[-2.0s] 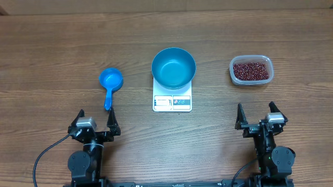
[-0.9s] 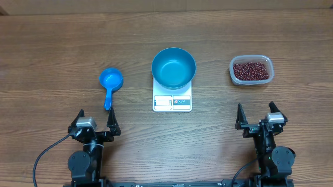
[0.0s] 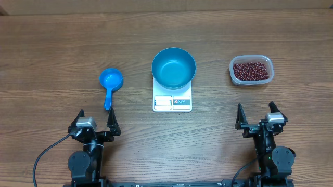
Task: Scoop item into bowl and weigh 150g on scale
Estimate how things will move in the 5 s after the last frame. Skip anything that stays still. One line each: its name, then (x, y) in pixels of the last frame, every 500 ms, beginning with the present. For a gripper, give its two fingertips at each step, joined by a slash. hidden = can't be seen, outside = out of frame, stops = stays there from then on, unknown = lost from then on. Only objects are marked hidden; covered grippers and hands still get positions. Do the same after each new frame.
robot's left gripper: (84, 111)/(111, 108) (84, 111)/(111, 108) (84, 111)/(112, 108) (84, 111)/(111, 109) (84, 110)/(111, 108) (76, 104)/(106, 101) (73, 81)/(103, 76) (71, 76)/(99, 71) (74, 86)/(100, 83) (76, 84)/(101, 82) (76, 79)/(101, 77)

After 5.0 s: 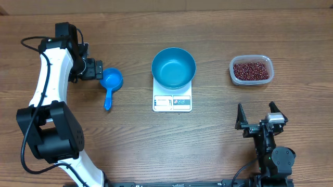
blue plastic scoop: (110, 84) (110, 84) (110, 84) (110, 84) (110, 84) (110, 84) (107, 84) (106, 86) (99, 67) (103, 50) (147, 51)
robot's left gripper: (76, 79)/(101, 77) (79, 83)/(104, 81) (83, 84)/(106, 82) (85, 82)/(108, 81) (85, 82)/(108, 81) (86, 82)/(107, 81) (93, 82)/(99, 82) (97, 82)/(97, 82) (89, 65)/(89, 65) (93, 52)/(93, 52) (136, 55)/(136, 55)

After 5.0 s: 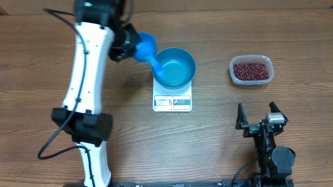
blue plastic scoop: (147, 51) (175, 61) (175, 60) (176, 56) (180, 41) (190, 40) (201, 44) (203, 45) (204, 46) (204, 48) (204, 49)
robot's left gripper: (136, 55)/(136, 55) (159, 63)/(159, 63) (158, 63)/(159, 63) (158, 62)/(159, 62) (165, 49)/(165, 49) (178, 49)/(178, 49) (191, 56)/(191, 56) (191, 57)/(191, 56) (193, 58)/(193, 57) (193, 58)/(193, 58) (186, 71)/(199, 44)
robot's right gripper: (241, 105)/(270, 103) (243, 103)/(271, 102) (252, 99)/(276, 103) (220, 75)/(229, 66) (224, 47)/(223, 60) (220, 40)/(220, 54) (221, 41)/(221, 52) (221, 44)/(221, 49) (220, 47)/(220, 51) stops

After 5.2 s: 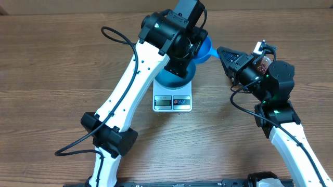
blue plastic scoop: (203, 50) (209, 57) (225, 66) (255, 79) (284, 82) (280, 81) (276, 78) (273, 76) stops
robot's left gripper: (187, 70)/(200, 42) (154, 54)/(173, 27) (114, 44)/(144, 35) (120, 43)/(147, 49) (146, 63)/(147, 63) (180, 74)/(180, 74) (180, 99)/(180, 99) (182, 99)/(182, 99) (176, 102)/(176, 102) stops
robot's right gripper: (219, 51)/(219, 51) (225, 53)/(225, 53) (231, 59)/(231, 59) (268, 72)/(268, 72) (289, 70)/(289, 70) (280, 69)/(280, 69) (276, 67)/(276, 67) (274, 65)/(274, 65) stops

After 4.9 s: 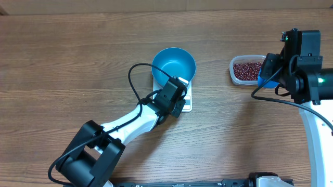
robot's left gripper: (175, 99)/(175, 99) (175, 100)/(176, 100) (175, 101)/(176, 101) (176, 101)/(176, 101) (176, 100)/(176, 100) (176, 101)/(176, 101) (176, 101)/(176, 101) (176, 101)/(176, 101) (176, 100)/(176, 100) (176, 100)/(176, 100) (162, 99)/(178, 109)

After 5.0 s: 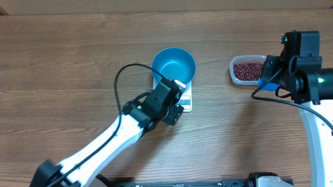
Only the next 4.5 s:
blue plastic scoop: (272, 79) (272, 79) (272, 79) (272, 79) (272, 79) (272, 79) (272, 77) (270, 73) (268, 65) (261, 65)
robot's left gripper: (162, 99)/(178, 109) (149, 103)/(171, 117) (150, 94)/(173, 110) (143, 103)/(165, 118) (143, 97)/(166, 113) (144, 94)/(167, 109) stops
robot's right gripper: (273, 68)/(273, 68) (273, 68)/(273, 68) (273, 68)/(273, 68) (273, 68)/(273, 68) (273, 68)/(273, 68) (273, 68)/(273, 68) (273, 68)/(273, 68) (270, 63)/(270, 63) (269, 53)/(269, 53) (255, 54)/(255, 54)

